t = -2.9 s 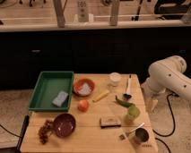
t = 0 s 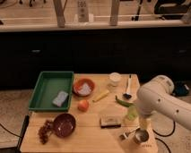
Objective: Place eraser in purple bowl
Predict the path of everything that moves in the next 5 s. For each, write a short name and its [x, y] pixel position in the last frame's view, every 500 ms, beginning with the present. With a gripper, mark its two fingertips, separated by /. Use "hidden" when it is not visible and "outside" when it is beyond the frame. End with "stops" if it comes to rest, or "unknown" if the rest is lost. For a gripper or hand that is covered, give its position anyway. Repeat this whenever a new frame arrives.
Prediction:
robot's right gripper: [143, 130]/[135, 106] [137, 134]/[129, 109] [133, 136]/[126, 112] [129, 138]/[123, 114] [125, 139]/[120, 116] [123, 139]/[118, 116] [121, 139]/[116, 116] [120, 138]/[115, 116] [120, 138]/[115, 116] stops

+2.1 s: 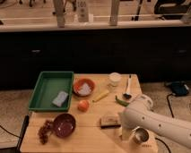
metal fork: [131, 132] [131, 132] [132, 132] [132, 132] [132, 132] [133, 132] [133, 132] [134, 132] stops
robot's right gripper: [125, 139]/[119, 116] [123, 140]/[117, 117] [121, 139]/[116, 116] [120, 138]/[115, 116] [120, 138]/[115, 116] stops

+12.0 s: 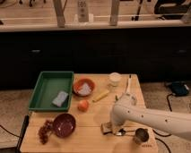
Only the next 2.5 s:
rectangular whiteboard eraser: [112, 127] [111, 127] [111, 126] [110, 125] [109, 125] [108, 124]
metal fork: [130, 132] [131, 130] [131, 128] [130, 127] [128, 125] [127, 124]
robot's right gripper: [112, 126]/[112, 125] [112, 126]/[111, 124] [111, 125]/[111, 123] [110, 124]/[110, 123] [112, 130]/[107, 119] [114, 134]/[106, 114]

